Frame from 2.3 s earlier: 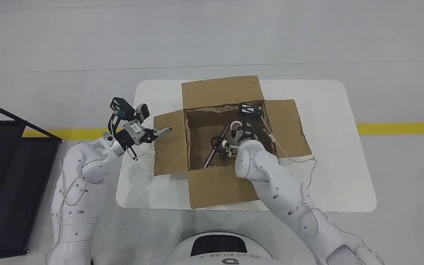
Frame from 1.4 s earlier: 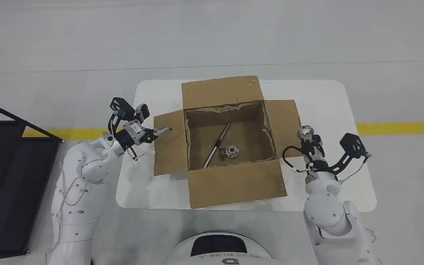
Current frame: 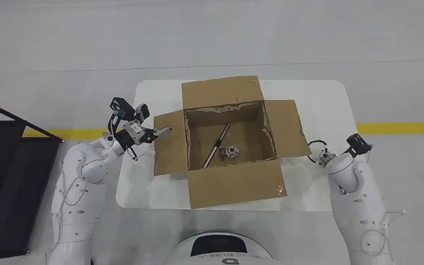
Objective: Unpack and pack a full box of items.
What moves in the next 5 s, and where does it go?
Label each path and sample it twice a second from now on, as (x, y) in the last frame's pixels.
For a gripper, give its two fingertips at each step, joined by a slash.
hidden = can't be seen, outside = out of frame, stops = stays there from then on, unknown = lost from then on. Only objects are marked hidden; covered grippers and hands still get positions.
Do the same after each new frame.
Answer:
round metal flange: (232, 152) (232, 152) (232, 152) (232, 152) (232, 152) (232, 152) (232, 152) (232, 152) (232, 151) (241, 145) (267, 141)
robot's right gripper: (329, 157)/(331, 159) (333, 151)/(338, 158) (322, 133)/(326, 139) (303, 125)/(317, 148) (236, 151)/(264, 146) (215, 146)/(241, 141) (219, 146)/(236, 144) (224, 147)/(239, 145) (228, 148)/(237, 147) (233, 140)/(240, 141) (286, 124)/(292, 129)

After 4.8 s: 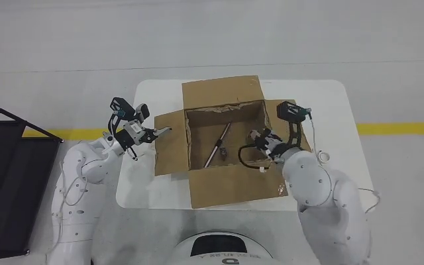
round metal flange: (255, 136) (285, 147) (316, 158) (329, 169) (330, 171) (327, 169) (324, 168) hidden hidden hidden (324, 168)
robot's right gripper: (252, 131)/(260, 133) (326, 142)/(328, 148) (329, 152)/(330, 158) (332, 163)/(334, 170) (335, 165)/(337, 172) (332, 164)/(335, 171) (337, 150)/(342, 163) (304, 113)/(313, 123) (277, 109)/(297, 126) (202, 117)/(241, 117) (190, 120)/(230, 119)

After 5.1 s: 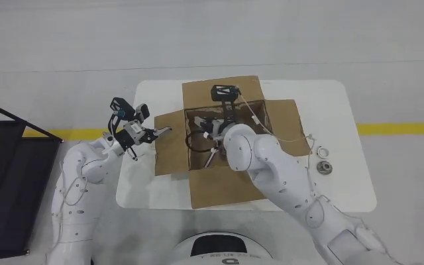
small metal fitting: (223, 154) (223, 154) (223, 154) hidden hidden hidden (268, 131) (302, 131) (330, 145) (339, 156) (336, 160)
robot's right gripper: (193, 119)/(232, 118) (205, 128)/(239, 127) (212, 150)/(237, 146) (212, 156)/(238, 151) (220, 146)/(226, 146) (228, 132)/(231, 132) (269, 128)/(271, 129) (278, 125)/(281, 126) (341, 146)/(342, 148) (348, 153)/(348, 155) (341, 155)/(342, 157)

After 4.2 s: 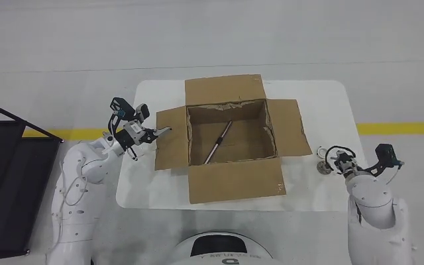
small metal fitting: (340, 154) (338, 158) (335, 161) (332, 162) (331, 162) hidden hidden hidden (331, 162) stops
robot's right gripper: (340, 152)/(341, 154) (346, 155)/(346, 158) (336, 155)/(338, 157) (331, 151)/(337, 162) (338, 145)/(344, 158) (320, 131)/(333, 143) (303, 125)/(327, 139) (209, 133)/(251, 129) (216, 130)/(254, 133) (214, 134)/(238, 134) (209, 135)/(231, 134)

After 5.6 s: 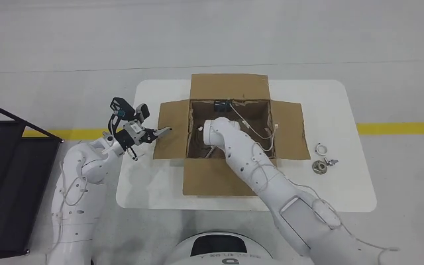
metal rod with black band: (220, 140) (221, 140) (221, 140) (221, 140) hidden (221, 131) (247, 127) (281, 123) (322, 146) (336, 167) (329, 178)
robot's right gripper: (221, 131)/(233, 132) (221, 134)/(235, 135) (214, 134)/(226, 135) (218, 135)/(227, 136) (218, 133)/(221, 133) (220, 125)/(223, 125) (253, 117)/(256, 117) (274, 115)/(277, 116) (326, 143)/(326, 144) (349, 170)/(348, 170) (329, 175)/(329, 176)

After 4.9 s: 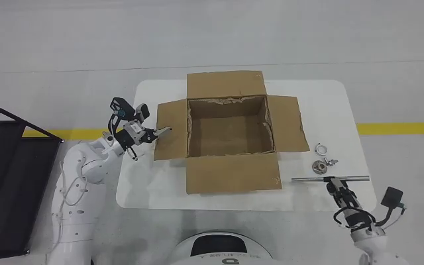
metal rod with black band: (331, 179) (322, 175) (319, 176) stops
robot's right gripper: (333, 176)/(333, 178) (326, 172)/(326, 174) (325, 173)/(325, 176) (325, 168)/(325, 178) (329, 163)/(332, 180) (318, 148)/(330, 170) (318, 148)/(330, 171) (318, 148)/(330, 171) (318, 148)/(330, 171) (330, 143)/(342, 172) (329, 147)/(341, 168)

